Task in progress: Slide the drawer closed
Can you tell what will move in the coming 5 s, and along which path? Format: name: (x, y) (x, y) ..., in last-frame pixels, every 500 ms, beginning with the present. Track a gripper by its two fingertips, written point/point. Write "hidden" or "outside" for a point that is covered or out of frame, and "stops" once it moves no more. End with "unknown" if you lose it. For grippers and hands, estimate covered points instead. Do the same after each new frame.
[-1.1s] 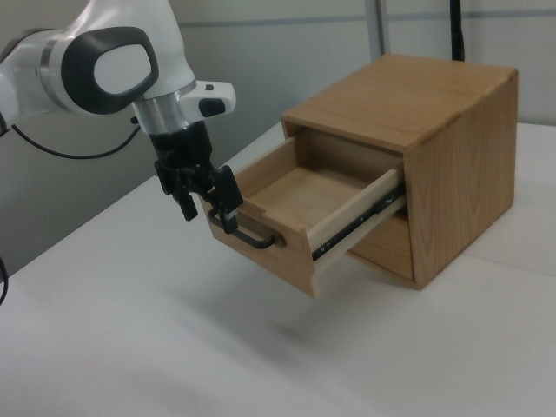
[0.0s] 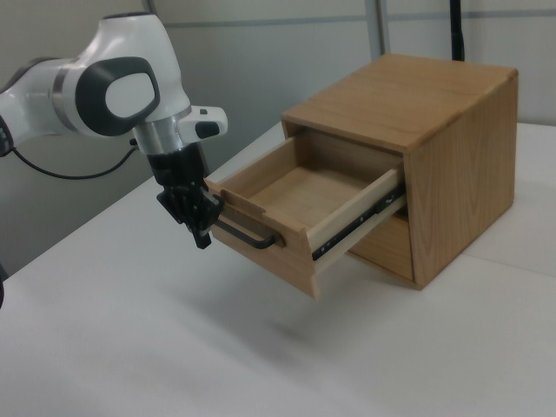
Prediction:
wooden drawer with black handle: (304, 205) (314, 198) (323, 190) (341, 174) (360, 158) (372, 147) (378, 142) stops
gripper: (207, 245)/(207, 245) (232, 251)/(231, 251) (257, 237)/(256, 237) (281, 217)/(281, 217) (305, 194)/(304, 194) (323, 177)/(323, 177) (330, 161)/(330, 160) (334, 177)/(333, 177) (303, 215)/(302, 215) (258, 231)/(251, 227) (243, 232)/(220, 223)

